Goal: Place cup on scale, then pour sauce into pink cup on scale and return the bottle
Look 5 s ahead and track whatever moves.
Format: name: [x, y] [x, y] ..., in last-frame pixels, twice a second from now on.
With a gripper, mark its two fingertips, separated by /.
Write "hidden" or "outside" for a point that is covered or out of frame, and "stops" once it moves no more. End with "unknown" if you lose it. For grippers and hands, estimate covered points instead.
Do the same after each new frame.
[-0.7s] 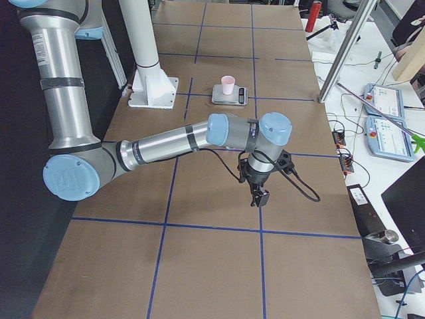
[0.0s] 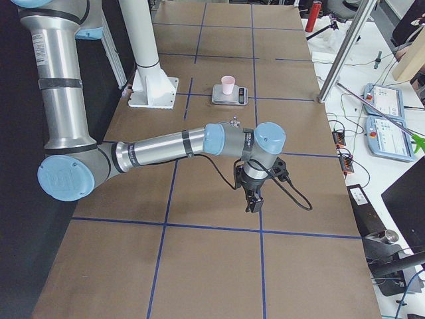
robot's right gripper: [238, 188]/[248, 210] [240, 192]/[252, 212] [241, 197]/[252, 218] [243, 198]/[254, 219] [244, 203]/[255, 224] [245, 203]/[257, 224] [246, 201]/[258, 222] stops

